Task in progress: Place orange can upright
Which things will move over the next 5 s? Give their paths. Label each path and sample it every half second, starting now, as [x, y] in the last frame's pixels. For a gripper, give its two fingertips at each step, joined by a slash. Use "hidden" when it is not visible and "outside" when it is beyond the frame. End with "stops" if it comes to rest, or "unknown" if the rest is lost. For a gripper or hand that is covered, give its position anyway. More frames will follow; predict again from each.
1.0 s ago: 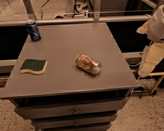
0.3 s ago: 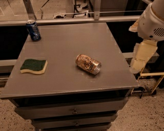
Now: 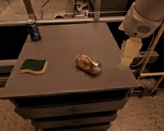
orange can: [88, 64] [88, 64] [88, 64] [88, 64] [88, 64] [88, 64] [88, 64] [88, 64] [88, 64] [88, 63] [88, 58]
robot gripper: [123, 68]/[119, 28] [108, 67]/[107, 29] [96, 69]/[98, 31] [87, 71]/[91, 34] [79, 73]/[86, 38] [76, 74]/[83, 41] [74, 75]/[82, 43] [76, 75]/[84, 46] [78, 75]/[86, 49] [80, 69]/[87, 54] [80, 63]/[86, 49]

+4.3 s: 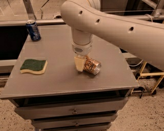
orange can: [88, 64] [88, 60] [88, 55] [88, 51] [87, 51] [86, 41] [82, 33] [79, 28] [80, 30] [81, 33] [81, 34]
robot gripper: [80, 71]/[87, 56] [80, 65]/[87, 51] [80, 60]/[86, 46] [79, 56]/[85, 42] [79, 55]/[85, 42] [78, 45]/[83, 31] [75, 36]/[80, 21] [73, 30]/[78, 15] [74, 31]/[78, 18] [76, 33]/[79, 22] [76, 33]/[80, 23]

